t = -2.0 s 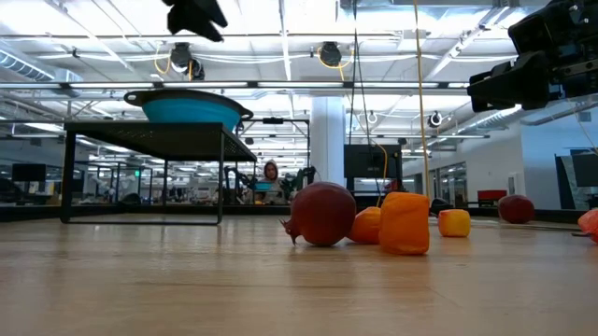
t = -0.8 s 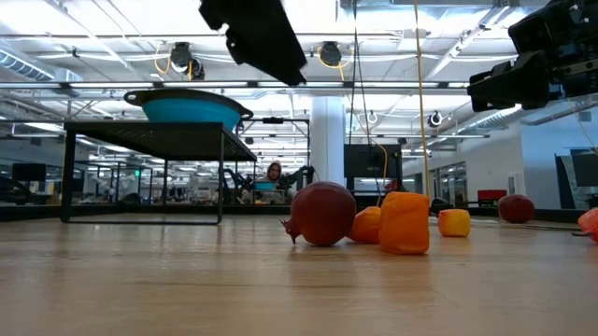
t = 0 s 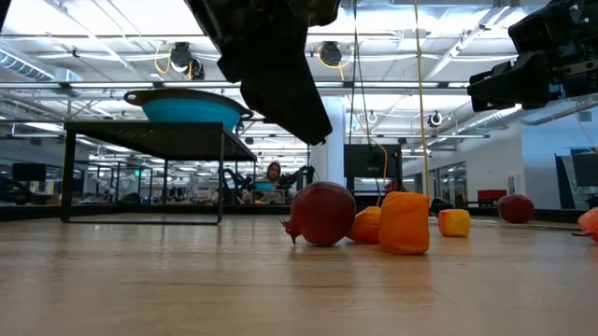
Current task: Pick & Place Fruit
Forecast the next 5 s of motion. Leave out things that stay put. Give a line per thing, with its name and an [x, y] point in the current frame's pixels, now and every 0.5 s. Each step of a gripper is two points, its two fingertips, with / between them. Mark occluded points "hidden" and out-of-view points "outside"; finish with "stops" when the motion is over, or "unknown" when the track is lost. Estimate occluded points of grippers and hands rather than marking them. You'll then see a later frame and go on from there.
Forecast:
dark red pomegranate: [321, 214] [321, 214] [312, 214] [298, 214] [297, 214] [292, 212] [287, 211] hidden hidden hidden hidden
robot's left gripper: [319, 138]/[324, 128] [317, 142]/[326, 124] [325, 166]/[339, 159] [316, 221]/[327, 235] [299, 226]/[305, 243] [298, 229]/[300, 241] [303, 164]/[302, 164] outside outside outside outside

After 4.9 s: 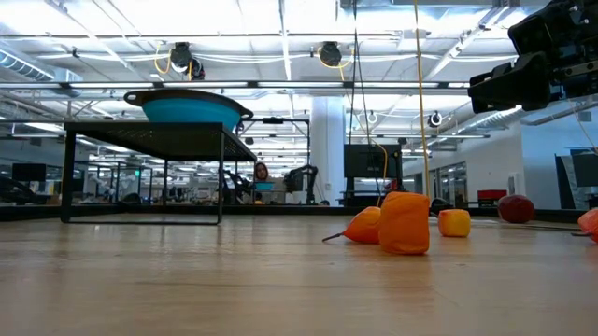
dark red pomegranate: hidden hidden hidden [250, 2] [242, 32] [224, 60] [203, 85] hidden hidden hidden hidden
robot's left gripper: outside outside outside outside [245, 47]/[258, 58] [208, 72]/[221, 76] [205, 96]/[219, 92] [197, 101]/[212, 99] [198, 122]/[213, 123] [202, 124]/[216, 125] [199, 123]/[218, 125]

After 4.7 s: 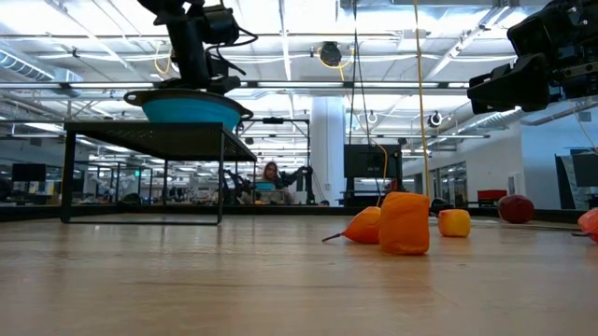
robot's left gripper: [202, 124]/[216, 125] [200, 121]/[221, 121] [203, 80]/[221, 74] [204, 71]/[212, 56] [171, 63]/[170, 42] [154, 75]/[142, 52] [142, 71]/[125, 49] [141, 71]/[120, 47] [140, 72]/[120, 49] stops
robot's right gripper: [469, 94]/[469, 94] [469, 94]/[469, 94] [469, 94]/[469, 94] [459, 110]/[459, 110] [447, 95]/[447, 95] [430, 109]/[430, 109] [449, 143]/[445, 143] [480, 163]/[469, 160] [511, 175]/[497, 171] [526, 195]/[506, 191] [538, 206]/[511, 201]

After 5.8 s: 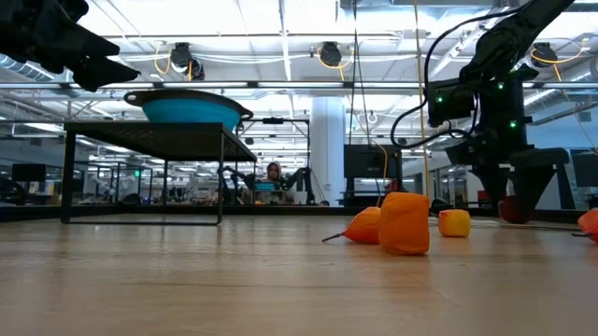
dark red pomegranate: [516, 209] [516, 209] [519, 209] [503, 193] [457, 96] [420, 16] hidden hidden hidden [442, 91] [425, 120]
robot's right gripper: [528, 217]/[501, 209] [529, 215]/[509, 210] [524, 214]/[513, 211] [508, 201]/[498, 198] [431, 120]/[425, 130] outside outside outside [518, 16]/[471, 17] [429, 115]/[416, 104] [415, 127]/[414, 112]

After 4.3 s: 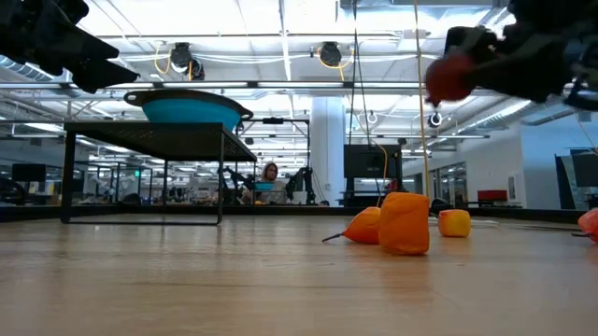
dark red pomegranate: [449, 78] [433, 106] [414, 109] [393, 74] [372, 38] [348, 21] [332, 29] [331, 23] [330, 17] stops
robot's left gripper: [139, 78]/[118, 55] [139, 77]/[118, 55] [139, 75]/[119, 51] [139, 75]/[120, 49] [140, 74]/[126, 36] [182, 55]/[163, 9] [225, 42]/outside [281, 26]/outside [312, 29]/outside [308, 44]/outside [310, 53]/outside
robot's right gripper: [458, 76]/[432, 69] [417, 123]/[414, 109] [415, 141]/[413, 124] [395, 77]/[393, 80] outside/[376, 14] [345, 7]/[337, 23] [327, 13]/[319, 21] outside/[316, 10] outside/[318, 10] outside/[319, 4] [326, 5]/[319, 9]

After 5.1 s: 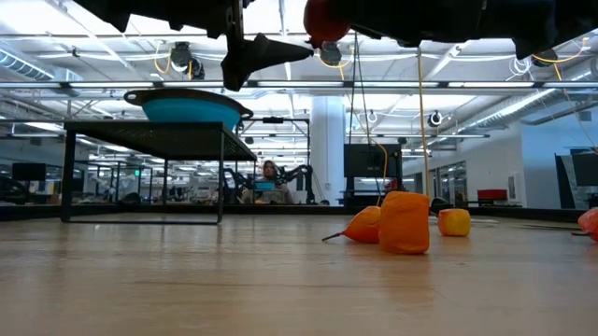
dark red pomegranate: [327, 20] [325, 15] [325, 11] [326, 9] [326, 7] [326, 6] [325, 6] [324, 6] [324, 7] [324, 12] [323, 16]
robot's left gripper: [311, 51]/outside [311, 53]/outside [313, 55]/outside [318, 40]/outside [318, 43]/outside [317, 46]/outside [327, 48]/outside [333, 50]/outside [333, 49]/outside [333, 52]/outside [335, 34]/outside
robot's right gripper: [326, 5]/[319, 8] outside/[317, 1] outside outside outside outside outside outside outside outside outside

